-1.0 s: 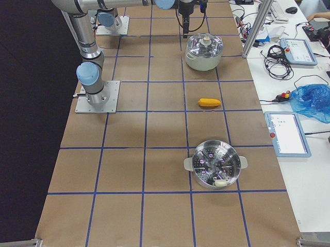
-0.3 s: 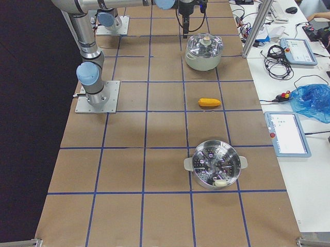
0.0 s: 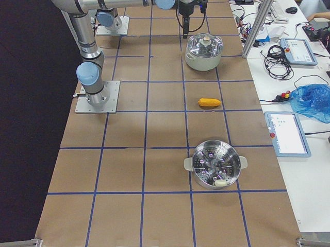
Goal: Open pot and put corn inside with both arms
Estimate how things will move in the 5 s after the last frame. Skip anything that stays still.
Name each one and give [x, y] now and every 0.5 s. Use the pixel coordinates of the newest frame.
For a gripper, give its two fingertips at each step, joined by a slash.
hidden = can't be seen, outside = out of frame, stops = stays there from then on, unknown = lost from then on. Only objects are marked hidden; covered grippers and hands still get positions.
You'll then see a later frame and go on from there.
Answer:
yellow corn cob: [209, 102] [209, 102] [209, 102] [209, 102] [209, 102] [209, 102] [209, 102] [213, 82] [217, 58] [212, 51] [208, 48]
glass pot lid: [205, 44] [205, 44] [205, 44] [205, 44] [205, 44] [205, 43] [206, 27] hidden hidden hidden [200, 24]
left gripper: outside outside [205, 25]/[205, 20] [206, 31]/[205, 26] [207, 41]/[207, 37] [207, 40]/[207, 37] [207, 24]/[207, 21] [205, 19]/[205, 17] [202, 16]/[202, 14] [201, 19]/[201, 17] [200, 21]/[200, 18]
right gripper: [185, 38]/[185, 32] [193, 49]/[193, 42] [200, 59]/[200, 52] [207, 77]/[207, 70] [212, 100]/[211, 92] [211, 108]/[209, 99] [210, 106]/[209, 101] [213, 85]/[213, 80] [216, 62]/[216, 57] [212, 55]/[212, 50] [209, 49]/[208, 45]

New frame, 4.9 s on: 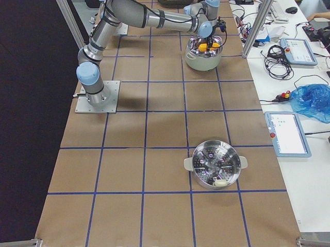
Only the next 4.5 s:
left gripper: [201, 22]/[201, 20] [200, 18]/[200, 15] [200, 14]/[199, 10] outside outside outside outside outside outside outside
right gripper: [208, 50]/[208, 46] [209, 47]/[209, 42] [210, 44]/[209, 38] [205, 36]/[203, 30] [196, 36]/[195, 30] [188, 37]/[187, 31] stops

